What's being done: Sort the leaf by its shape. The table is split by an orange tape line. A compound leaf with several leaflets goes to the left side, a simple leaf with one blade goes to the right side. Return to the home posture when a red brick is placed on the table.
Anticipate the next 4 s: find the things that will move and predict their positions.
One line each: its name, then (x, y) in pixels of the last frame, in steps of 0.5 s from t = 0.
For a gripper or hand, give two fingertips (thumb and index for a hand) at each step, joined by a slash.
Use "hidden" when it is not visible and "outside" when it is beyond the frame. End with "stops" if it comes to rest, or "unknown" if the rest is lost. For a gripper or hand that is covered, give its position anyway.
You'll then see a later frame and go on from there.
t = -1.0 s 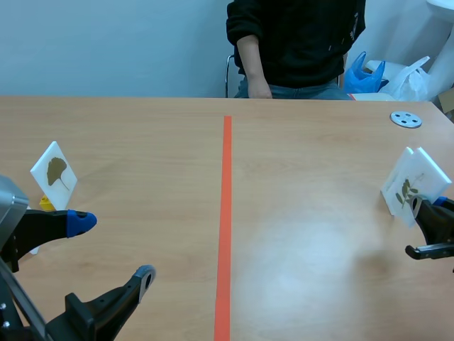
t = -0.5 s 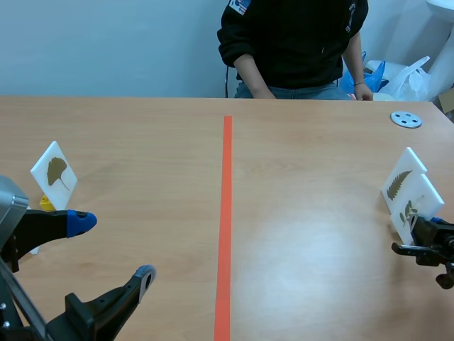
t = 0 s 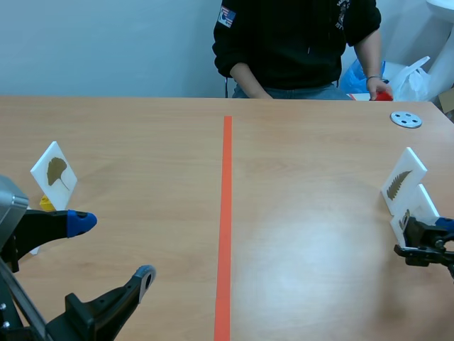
red and green brick flower: (382, 99) hidden hidden (304, 98) (246, 151) (228, 200) stops
hand on the left: (279, 107)/(277, 114) (290, 99)/(288, 106) (301, 102)/(298, 108) (300, 92)/(302, 99) (244, 139)/(254, 156) (226, 194)/(258, 210) (221, 141)/(204, 163) (264, 103)/(258, 112) (263, 104)/(258, 112)
hand on the right: (373, 99)/(388, 101) (309, 100)/(313, 107) (304, 101)/(308, 107) (327, 102)/(332, 109) outside outside outside outside outside
robot's right gripper: (409, 218)/(438, 221) (397, 187)/outside (392, 192)/outside (367, 206)/(431, 178) (364, 209)/(427, 180) stops

